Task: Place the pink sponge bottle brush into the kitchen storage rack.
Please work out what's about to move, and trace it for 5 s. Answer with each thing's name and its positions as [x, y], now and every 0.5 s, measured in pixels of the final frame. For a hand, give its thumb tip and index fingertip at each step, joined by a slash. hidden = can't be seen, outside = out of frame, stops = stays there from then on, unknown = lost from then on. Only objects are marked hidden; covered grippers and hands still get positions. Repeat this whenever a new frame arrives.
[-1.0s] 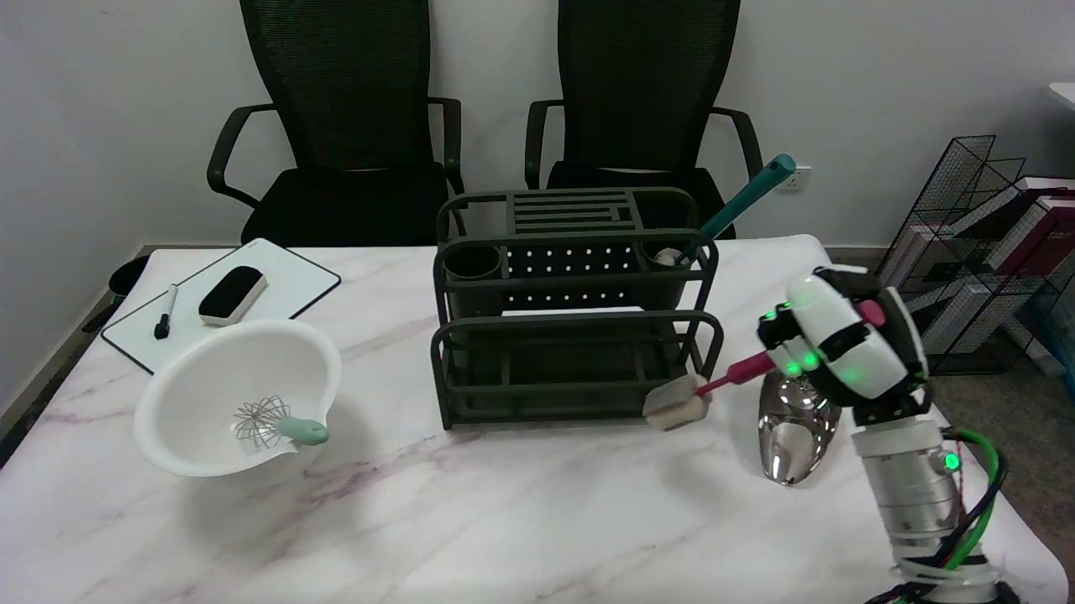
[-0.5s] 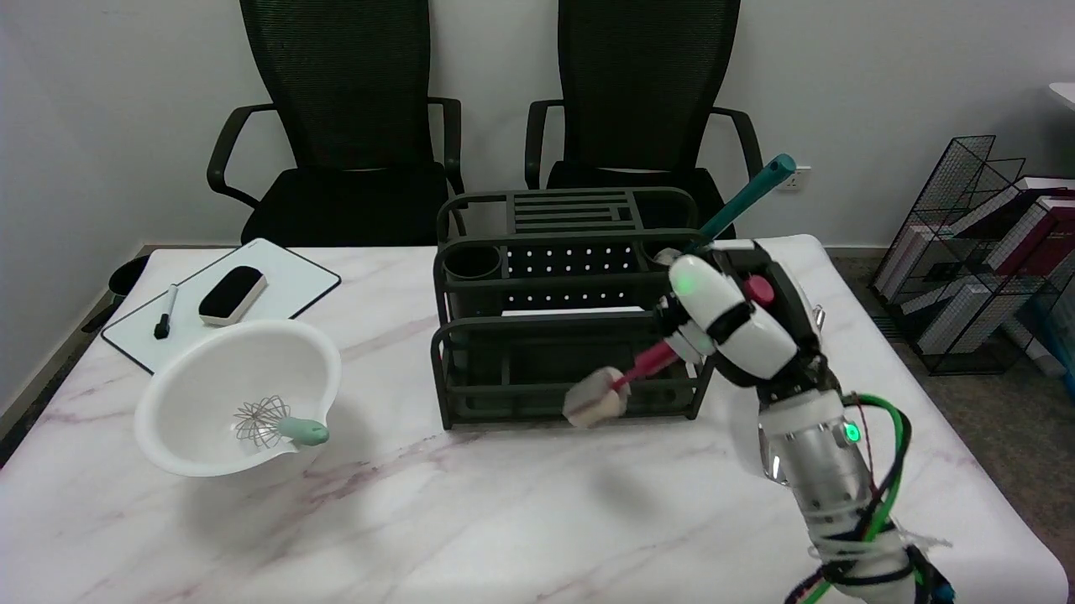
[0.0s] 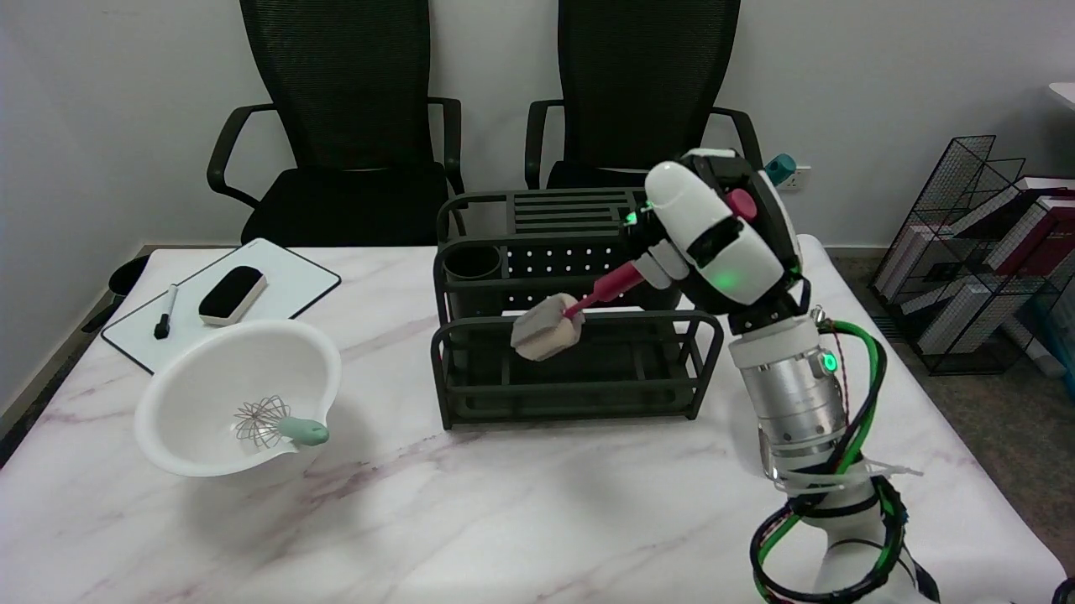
pink sponge bottle brush: [623, 277] [600, 178] [553, 117] [517, 89] [500, 95] [494, 101] [494, 92] [494, 89] [485, 95] [474, 112] [478, 134]
five-fingered robot hand: [680, 164]/[658, 193] [660, 25]/[637, 65] [605, 7]/[587, 19] [541, 0]/[529, 0] [494, 0]/[487, 0] [478, 0]/[472, 0] [475, 0]/[472, 0] [473, 0]/[470, 0] [461, 0]/[461, 0] [443, 0]/[447, 0] [445, 0]/[450, 17]

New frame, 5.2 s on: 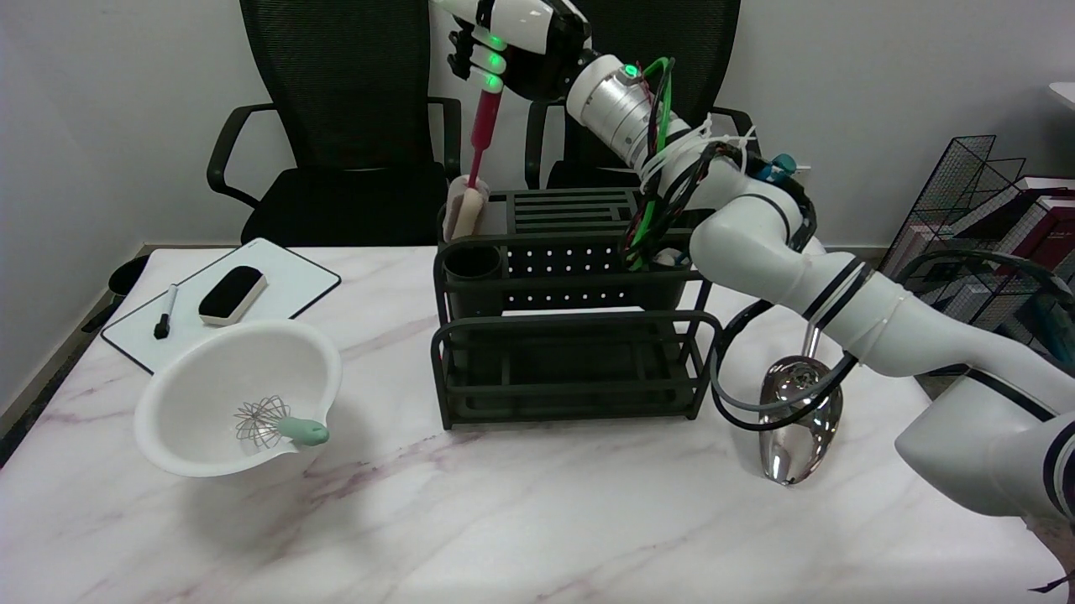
pink sponge bottle brush: [480, 143] [484, 164] [484, 181] [484, 193] [481, 200] [479, 207] [478, 214] [485, 222] [489, 233] stops
five-fingered robot hand: [445, 0]/[452, 23] [443, 15]/[459, 42] [443, 34]/[462, 59] [443, 47]/[464, 70] [443, 58]/[462, 82] [442, 70]/[461, 94] [444, 77]/[457, 103] [452, 64]/[439, 94] [460, 34]/[434, 70] [494, 22]/[499, 49] [595, 77]/[595, 111]

